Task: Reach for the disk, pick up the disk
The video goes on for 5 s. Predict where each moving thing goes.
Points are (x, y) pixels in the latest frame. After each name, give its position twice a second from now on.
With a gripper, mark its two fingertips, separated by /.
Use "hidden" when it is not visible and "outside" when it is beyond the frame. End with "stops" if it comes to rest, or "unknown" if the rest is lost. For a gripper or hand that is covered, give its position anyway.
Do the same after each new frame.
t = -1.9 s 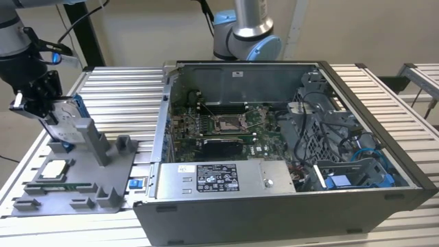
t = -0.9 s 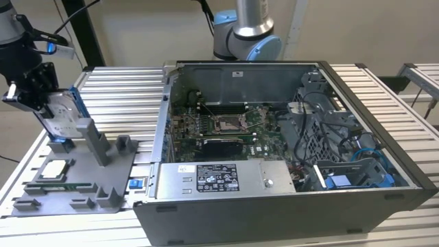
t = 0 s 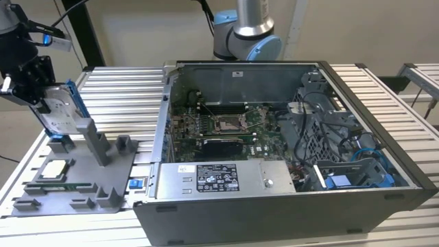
hard disk in blue caddy: (62, 110) (61, 107) (59, 104) (57, 101) (56, 97) (54, 94) (52, 92) (50, 89) (49, 86) (46, 82) (44, 78)
gripper: (49, 109)/(49, 109) (47, 106)/(47, 106) (45, 103)/(45, 103) (43, 100)/(43, 100) (41, 97)/(41, 97) (39, 94)/(39, 94) (37, 91)/(37, 91) (35, 89)/(35, 89) (33, 85)/(33, 85) (31, 82)/(31, 82) (28, 78)/(28, 78)

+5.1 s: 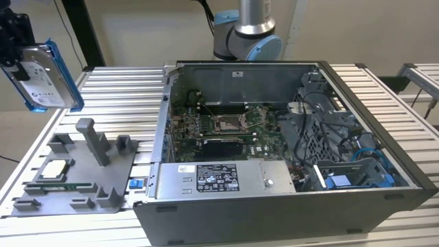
hard disk in blue caddy: (43, 78) (40, 72) (37, 67) (35, 62) (32, 57) (29, 52) (26, 47) (23, 43) (22, 40) (21, 38) (19, 35)
gripper: (28, 77)/(28, 77) (24, 72)/(24, 72) (21, 66)/(21, 66) (17, 61)/(17, 61) (14, 56)/(14, 56) (11, 51)/(11, 51) (8, 46)/(8, 46) (5, 41)/(5, 41) (2, 36)/(2, 36) outside outside

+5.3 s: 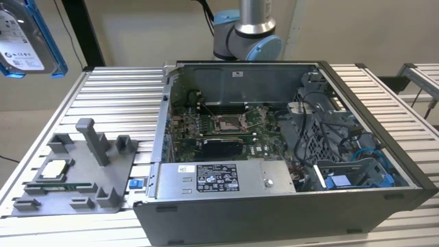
hard disk in blue caddy: (19, 34) (21, 34) (27, 33) (35, 33) (42, 33) (49, 33) (56, 33) (63, 33) (71, 33) (79, 33) (88, 33)
gripper: outside (1, 32)/(1, 32) (8, 32)/(8, 32) (17, 32)/(17, 32) (25, 32)/(25, 32) (30, 32)/(30, 32) (37, 32)/(37, 32) (46, 32)/(46, 32) (55, 32)/(55, 32) (64, 32)/(64, 32) (73, 32)/(73, 32)

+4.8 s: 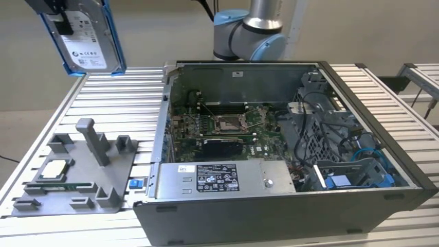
hard disk in blue caddy: (84, 33) (93, 33) (100, 32) (108, 32) (116, 32) (123, 32) (131, 32) (138, 32) (145, 32) (152, 32) (160, 32)
gripper: (69, 32)/(69, 32) (78, 32)/(78, 32) (87, 32)/(87, 32) (95, 31)/(95, 31) (104, 31)/(104, 31) (111, 31)/(111, 31) (119, 31)/(119, 31) (127, 31)/(127, 31) (134, 31)/(134, 31) (142, 31)/(142, 31) (149, 31)/(149, 31)

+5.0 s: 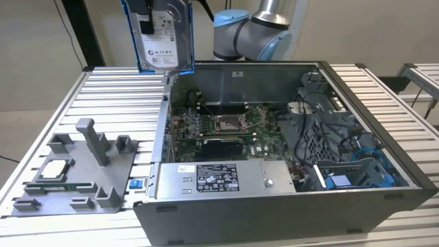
hard disk in blue caddy: (160, 32) (167, 32) (174, 32) (182, 32) (189, 32) (196, 32) (204, 32) (211, 32) (218, 32) (223, 31) (228, 31)
gripper: (149, 31)/(149, 31) (156, 31)/(156, 31) (164, 31)/(164, 31) (171, 31)/(171, 31) (179, 31)/(179, 31) (186, 31)/(186, 31) (192, 31)/(192, 31) (199, 31)/(199, 31) (205, 31)/(205, 31) (210, 31)/(210, 31) (214, 31)/(214, 31)

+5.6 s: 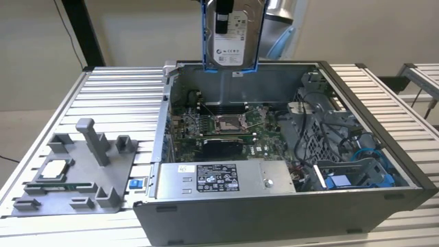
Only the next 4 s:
hard disk in blue caddy: (233, 31) (238, 31) (243, 31) (246, 31) (249, 31) (251, 31) stops
gripper: (220, 31)/(220, 31) (224, 31)/(224, 31) (228, 31)/(228, 31) (232, 30)/(232, 30) (234, 30)/(234, 30) (235, 30)/(235, 30) stops

